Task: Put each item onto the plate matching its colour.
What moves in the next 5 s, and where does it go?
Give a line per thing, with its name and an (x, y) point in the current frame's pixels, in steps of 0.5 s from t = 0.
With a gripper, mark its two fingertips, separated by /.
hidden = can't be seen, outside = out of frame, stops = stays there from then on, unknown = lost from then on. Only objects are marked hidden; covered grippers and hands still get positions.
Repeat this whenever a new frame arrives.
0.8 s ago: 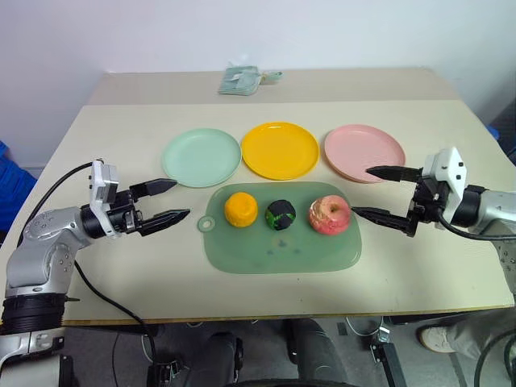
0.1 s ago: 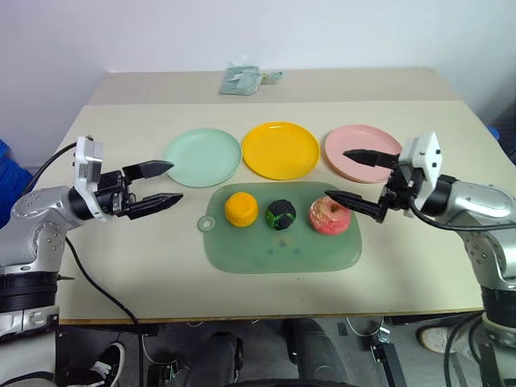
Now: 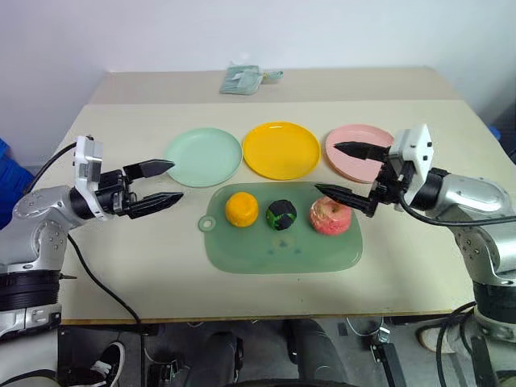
yellow-orange fruit: (242, 209) (242, 209) (242, 209) (249, 174) (272, 130) (297, 146) (306, 151) stops
green and black ball: (281, 214) (281, 214) (281, 214) (281, 214) (281, 214) (281, 214) (281, 214) (281, 214) (281, 214) (248, 158) (200, 140)
left gripper: (175, 164)/(185, 193) (216, 173)/(223, 206) (240, 184)/(248, 217) (245, 161)/(259, 186) (266, 120)/(289, 138) (278, 117)/(297, 141) (282, 156)/(290, 186) (288, 190)/(292, 224) (288, 197)/(293, 224) (251, 145)/(263, 161) (199, 120)/(225, 128)
right gripper: (333, 145)/(314, 185) (306, 160)/(289, 200) (291, 167)/(274, 206) (302, 150)/(281, 185) (321, 127)/(293, 155) (327, 127)/(299, 154) (318, 147)/(297, 177) (314, 159)/(296, 191) (317, 156)/(298, 189) (319, 151)/(299, 184) (315, 139)/(293, 171)

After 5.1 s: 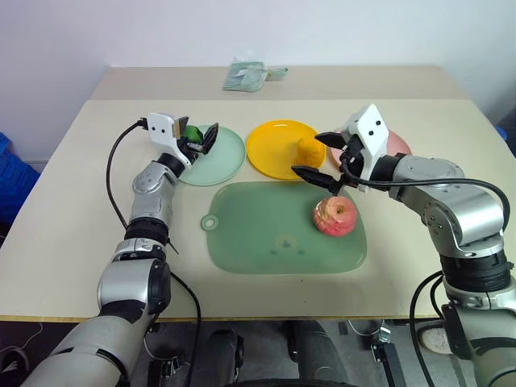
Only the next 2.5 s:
pink-red apple: (331, 214) (330, 211) (330, 208) (376, 142) (371, 148) (368, 152)
left gripper: (188, 117)/(218, 123) (207, 152)/(222, 171) (226, 187)/(226, 218) (222, 164)/(232, 194) (221, 165)/(232, 196) (218, 169)/(229, 202)
right gripper: (314, 136)/(291, 168) (323, 164)/(305, 191) (332, 191)/(319, 215) (375, 133)/(357, 149) (338, 156)/(323, 183) (331, 167)/(315, 199)

